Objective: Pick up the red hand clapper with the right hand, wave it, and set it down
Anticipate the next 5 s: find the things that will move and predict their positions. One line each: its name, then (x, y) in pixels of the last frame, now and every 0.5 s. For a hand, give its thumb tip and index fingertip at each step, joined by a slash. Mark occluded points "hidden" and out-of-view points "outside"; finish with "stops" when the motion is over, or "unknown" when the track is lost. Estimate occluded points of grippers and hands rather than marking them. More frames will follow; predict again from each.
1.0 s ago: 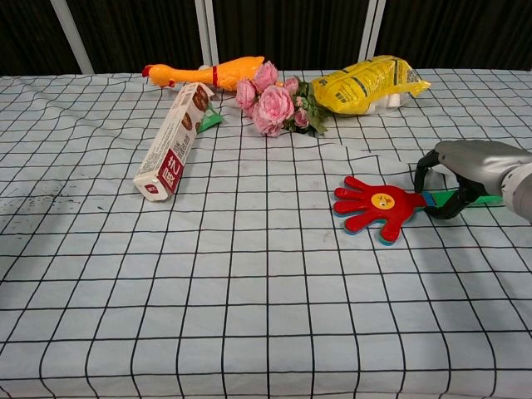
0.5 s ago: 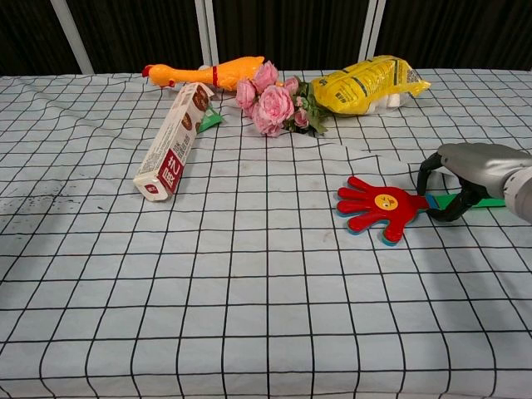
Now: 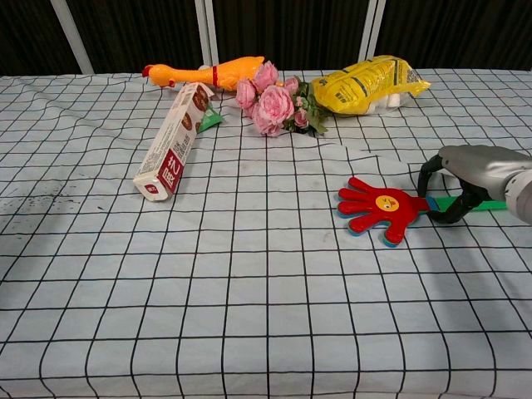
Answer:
red hand clapper with green handle: (409, 207) (397, 198) (397, 182) (386, 145) (423, 31) (411, 112) (390, 97) (395, 43) (407, 145) (387, 67) (416, 12)
right robot hand: (429, 214)/(421, 196) (419, 200)/(413, 184) (420, 185)/(415, 168) (398, 152)/(397, 135) outside (420, 168)/(414, 150) (406, 105)/(403, 88) (406, 50)/(402, 33) (433, 145)/(425, 126) (401, 75)/(400, 56) (409, 5)/(407, 0)

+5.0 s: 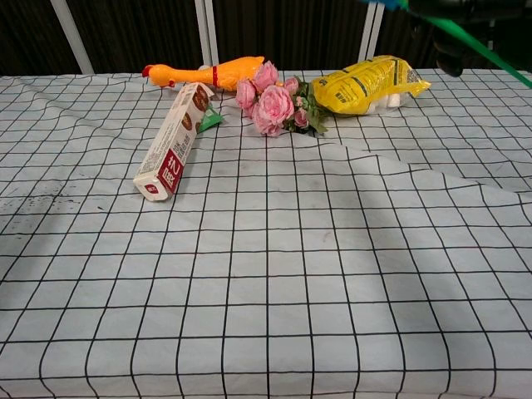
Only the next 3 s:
red hand clapper with green handle: (416, 12) (417, 163) (404, 168) (407, 185) (422, 208) (422, 216) (422, 216)
right robot hand: (409, 5)/(407, 0) (440, 160)/(430, 141) (424, 169)/(417, 151) (428, 188)/(422, 171) (453, 214)/(438, 169) (475, 223)/(450, 137) outside

